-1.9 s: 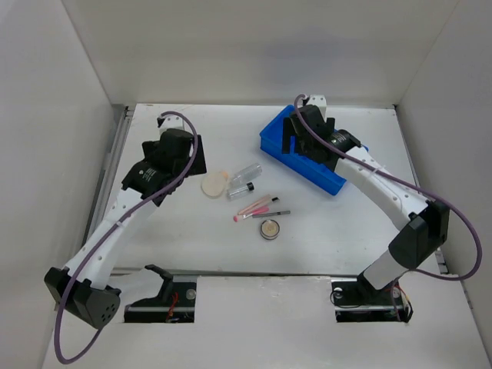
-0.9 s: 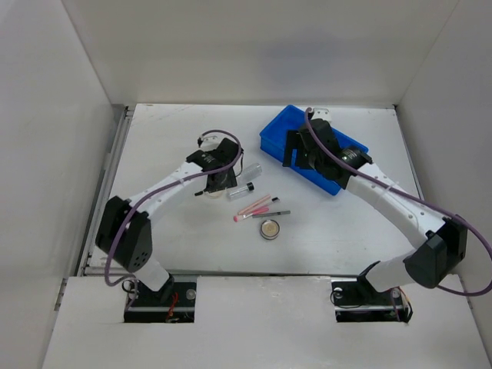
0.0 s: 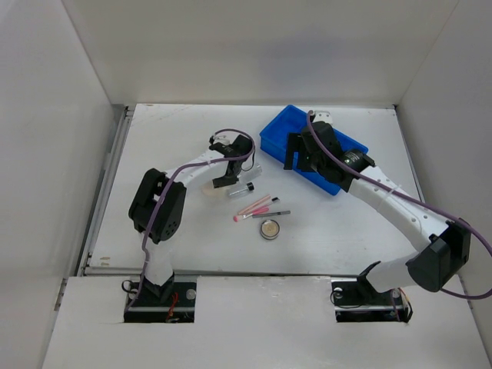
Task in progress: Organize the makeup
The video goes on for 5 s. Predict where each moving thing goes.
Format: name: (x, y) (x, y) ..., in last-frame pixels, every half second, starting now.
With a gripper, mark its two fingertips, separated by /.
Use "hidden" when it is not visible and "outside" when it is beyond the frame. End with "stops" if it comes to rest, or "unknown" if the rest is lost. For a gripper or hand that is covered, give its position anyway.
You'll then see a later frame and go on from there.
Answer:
round cream powder puff: (213, 184) (221, 157) (279, 140) (283, 125) (285, 126) (290, 131) stops
peach makeup sponge: hidden (222, 179) (222, 179) (222, 179) (222, 179) (222, 179) (222, 179) (221, 181) (222, 179) (235, 159) (276, 134)
robot's left gripper: (218, 185)/(222, 184) (223, 160)/(224, 159) (285, 135)/(286, 135) (284, 120)/(285, 120) (286, 116)/(287, 116) (274, 124)/(286, 117) (227, 143)/(244, 141) (213, 176)/(228, 176) (219, 178)/(225, 178) (236, 142)/(237, 142) (283, 121)/(284, 121)
robot's right gripper: (287, 159)/(311, 160) (288, 158)/(313, 159) (322, 158)/(347, 167) (331, 166)/(356, 178) (323, 169)/(349, 180) (322, 169)/(348, 180) (321, 168)/(347, 179) stops

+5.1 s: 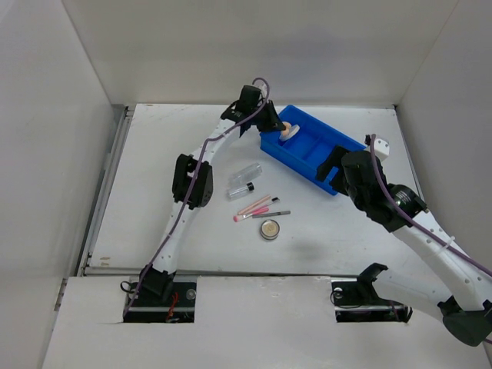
peach makeup sponge: (285, 128) (279, 135) (274, 138) (274, 138) (274, 138) (274, 138) hidden hidden (274, 138) (274, 138) hidden
clear plastic bottle: (246, 174) (246, 174) (246, 174) (246, 174) (246, 174) (244, 175) (234, 168) (253, 145) (300, 130) (307, 138) hidden
robot's left gripper: (283, 128)/(284, 127) (274, 121)/(293, 115) (226, 119)/(247, 115) (168, 159)/(193, 152) (168, 168)/(192, 162) (167, 168)/(192, 163) (163, 169)/(188, 165) (157, 170)/(183, 165) (158, 170)/(184, 165) (161, 168)/(187, 164) (162, 168)/(187, 163)
robot's right gripper: (319, 167)/(344, 178) (318, 168)/(342, 179) (281, 175)/(302, 182) (239, 169)/(257, 182) (243, 165)/(258, 180) (244, 166)/(256, 178) (238, 162)/(245, 168) (249, 136)/(258, 141) (309, 116)/(316, 122) (310, 132)/(318, 137) (306, 119)/(321, 127)

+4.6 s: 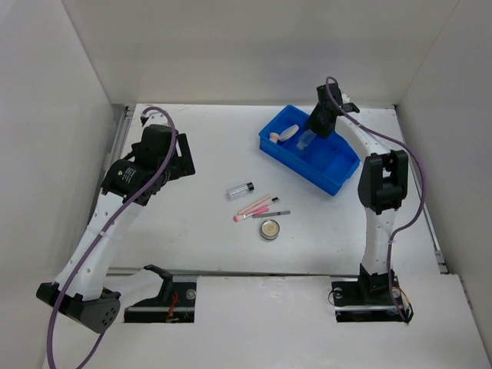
small clear vial with black cap: (241, 190) (241, 190) (241, 190) (240, 189) (239, 185) (239, 179) (263, 159) (303, 132) (308, 143) hidden (306, 146)
robot's right gripper: (308, 129)/(317, 134) (306, 121)/(320, 127) (240, 181)/(260, 189) (229, 180)/(246, 191) (232, 182)/(245, 190) (236, 178)/(244, 182) (260, 146)/(269, 150) (300, 128)/(308, 133) (300, 129)/(315, 138) (276, 176)/(298, 178) (255, 233)/(279, 227)

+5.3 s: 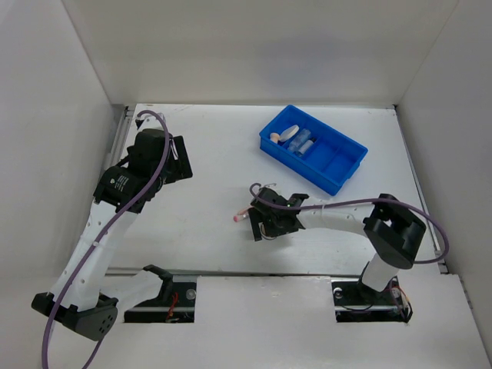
round powder jar: (269, 229) (272, 229) (283, 198) (310, 148) (321, 147) (321, 150) (321, 153) (319, 159) stops
robot's right gripper: (258, 237)/(281, 231) (261, 227)/(278, 224) (267, 199)/(285, 199) (305, 139)/(321, 144) (316, 141)/(332, 147) (316, 145)/(332, 150) (316, 147)/(332, 152) (323, 133)/(339, 138) (282, 190)/(292, 192) (268, 215)/(277, 220) (271, 213)/(278, 219)

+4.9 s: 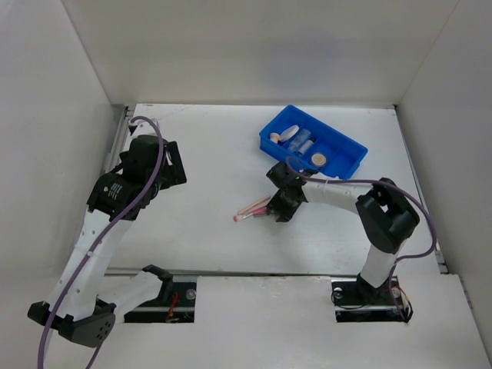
gray makeup pencil: (271, 214) (275, 211) (276, 210) (286, 205) (321, 174) (339, 163) (342, 170) (342, 173) stops
robot's right gripper: (270, 214)/(278, 220) (280, 206)/(287, 212) (280, 204)/(283, 207) (288, 207)/(289, 208) (325, 156)/(326, 157) (353, 147)/(354, 148) (338, 138)/(354, 146) (261, 201)/(274, 206) (256, 210)/(262, 215) (254, 211)/(259, 214) (261, 211)/(264, 213)

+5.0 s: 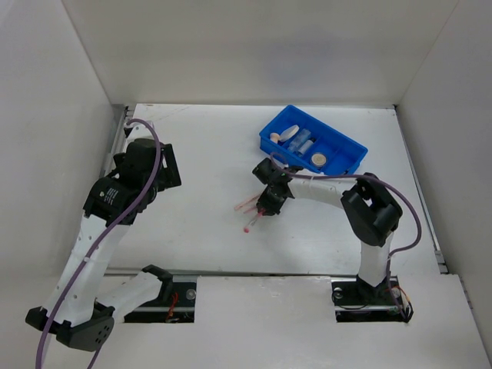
pink makeup brush: (256, 218) (267, 217) (323, 168) (344, 159) (338, 168) stops
peach cosmetic stick: (251, 201) (246, 195) (243, 191) (241, 189) (240, 188) (240, 188) (240, 188) (241, 188) (245, 190) (292, 159) (337, 155)
robot's right gripper: (261, 211)/(264, 213) (273, 207)/(274, 208) (335, 156)/(336, 157) (354, 145)/(358, 148) (315, 137)/(332, 147) (242, 189)/(258, 196) (235, 182)/(248, 189) (237, 184)/(247, 189) (245, 187)/(247, 188) (273, 159)/(275, 160) (343, 151)/(345, 152)

